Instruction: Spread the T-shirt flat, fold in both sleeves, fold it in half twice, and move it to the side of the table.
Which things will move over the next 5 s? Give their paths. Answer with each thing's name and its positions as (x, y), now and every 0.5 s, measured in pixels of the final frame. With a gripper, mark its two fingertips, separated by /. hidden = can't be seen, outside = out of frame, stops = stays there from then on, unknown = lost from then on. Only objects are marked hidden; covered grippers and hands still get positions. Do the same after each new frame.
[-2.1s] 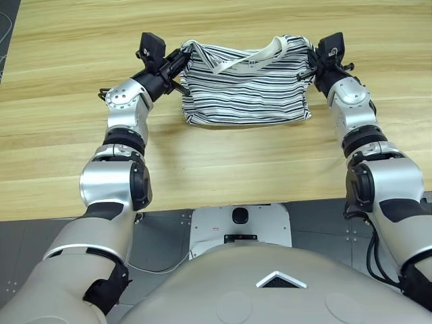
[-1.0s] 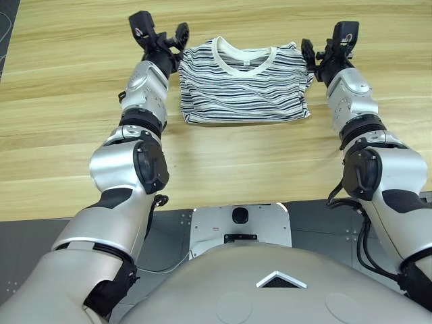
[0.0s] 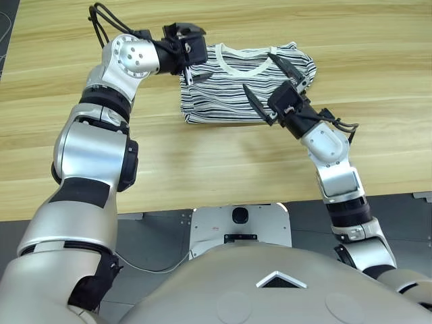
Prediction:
black and white striped T-shirt: (245, 85) (245, 85) (245, 86) (246, 90) (258, 95) (272, 124) (272, 118) (271, 117) (268, 119) (270, 123) (296, 136)
left gripper: (206, 32)/(213, 74) (213, 65)/(220, 104) (212, 63)/(218, 101) (208, 80)/(217, 116) (220, 96)/(240, 122) (247, 134)/(263, 166) (255, 120)/(273, 155) (248, 89)/(239, 129) (235, 85)/(224, 126) (230, 93)/(227, 134) (259, 126)/(265, 163)
right gripper: (243, 84)/(268, 53) (246, 85)/(273, 56) (239, 88)/(269, 58) (244, 82)/(276, 52) (267, 58)/(305, 32) (307, 10)/(358, 0) (312, 10)/(362, 0) (322, 4)/(372, 0) (324, 3)/(375, 0) (326, 2)/(376, 0) (334, 0)/(385, 0)

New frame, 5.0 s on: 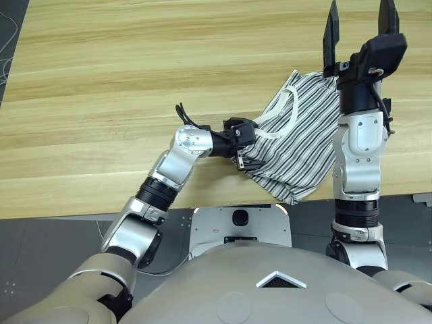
black and white striped T-shirt: (296, 136) (302, 134) (304, 134) (301, 136) (295, 139) (291, 127) (273, 129) (263, 134) stops
left gripper: (259, 126)/(265, 163) (261, 113)/(271, 153) (273, 112)/(271, 152) (274, 120)/(267, 157) (266, 128)/(262, 162) (248, 118)/(259, 149) (219, 124)/(239, 152) (204, 125)/(228, 153) (185, 85)/(207, 129) (182, 115)/(181, 152) (200, 149)/(187, 174)
right gripper: (334, 0)/(385, 0) (335, 0)/(385, 0) (335, 0)/(386, 0) (338, 0)/(392, 0) (341, 0)/(399, 0) (347, 0)/(404, 0) (352, 0)/(407, 0) (339, 19)/(387, 9) (313, 94)/(344, 66) (301, 168)/(308, 141) (295, 191)/(291, 169)

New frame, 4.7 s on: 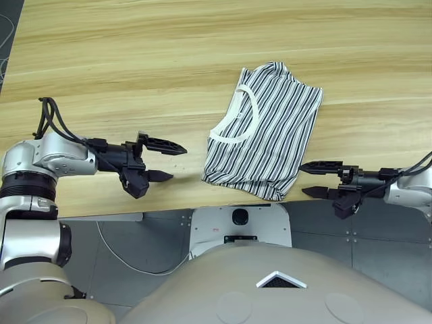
black and white striped T-shirt: (263, 134) (263, 134) (263, 134) (263, 134) (263, 134) (260, 135) (256, 134) (257, 124) (259, 117) (262, 110) (264, 104)
left gripper: (188, 152)/(173, 176) (209, 148)/(196, 172) (228, 145)/(219, 168) (227, 153)/(220, 166) (225, 159)/(221, 165) (224, 172)/(222, 175) (223, 169)/(222, 173) (222, 131)/(221, 134) (227, 115)/(226, 113) (225, 100)/(221, 97) (213, 70)/(203, 68)
right gripper: (301, 190)/(298, 168) (290, 192)/(287, 169) (277, 190)/(276, 167) (275, 187)/(274, 176) (274, 185)/(274, 181) (276, 179)/(276, 174) (283, 163)/(283, 157) (290, 138)/(291, 134) (292, 111)/(294, 108) (299, 88)/(298, 88) (318, 61)/(309, 63)

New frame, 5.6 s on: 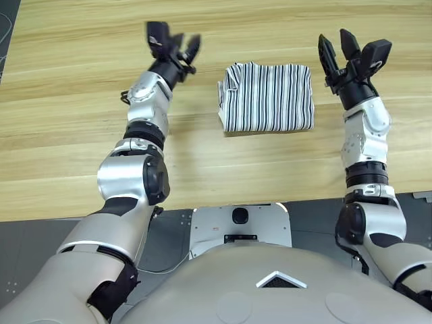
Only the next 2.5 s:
black and white striped T-shirt: (267, 97) (267, 97) (274, 96) (311, 94) (357, 101) (394, 106)
left gripper: (198, 35)/(182, 33) (142, 16)/(124, 17) (90, 0)/(70, 3) (63, 0)/(39, 1) (63, 0)/(41, 4) (63, 0)/(43, 7)
right gripper: (342, 29)/(321, 34) (302, 53)/(281, 59) (278, 73)/(256, 79) (308, 72)/(287, 78) outside outside

